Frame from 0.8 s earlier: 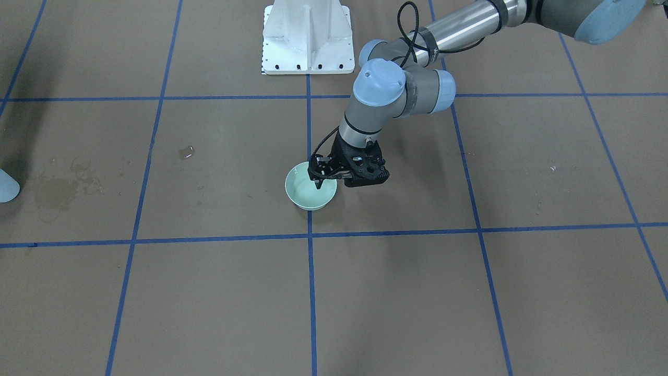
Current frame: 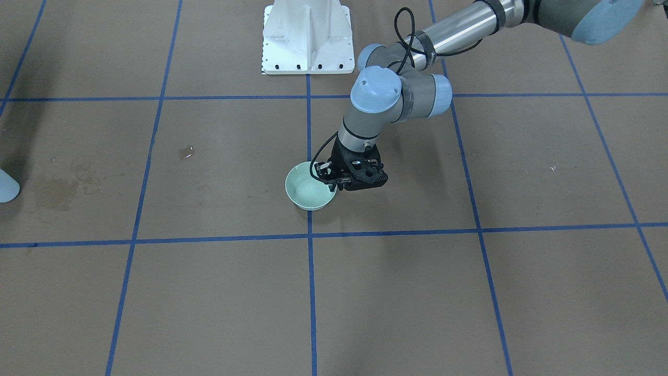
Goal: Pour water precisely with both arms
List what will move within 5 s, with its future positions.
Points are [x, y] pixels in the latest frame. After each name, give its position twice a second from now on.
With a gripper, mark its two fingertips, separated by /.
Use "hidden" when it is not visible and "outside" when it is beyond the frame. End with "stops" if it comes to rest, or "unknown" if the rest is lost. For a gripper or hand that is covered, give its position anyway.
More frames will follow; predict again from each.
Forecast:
mint green bowl: [311, 186] [300, 184] [361, 185] [427, 187] [475, 184] [518, 180] [548, 176] stops
robot's left gripper: [341, 186]/[330, 188] [326, 183]/[325, 183] [346, 183]/[345, 183] [439, 188]/[439, 188] [530, 186]/[529, 186] [558, 181]/[558, 181] [566, 180]/[565, 180] [568, 176]/[567, 176] [581, 175]/[559, 171] [600, 172]/[567, 167] outside/[633, 154]

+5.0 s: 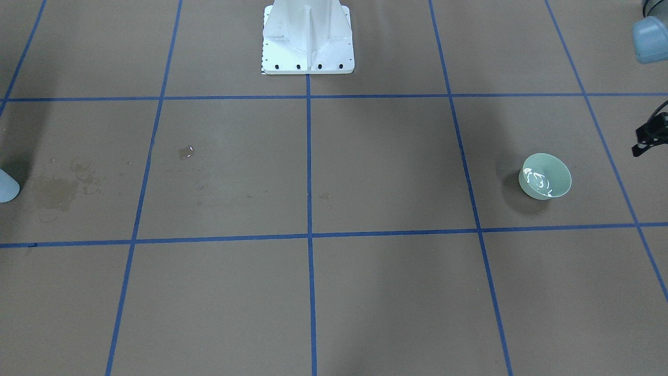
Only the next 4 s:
robot's left gripper: outside/[635, 153] outside outside outside stops

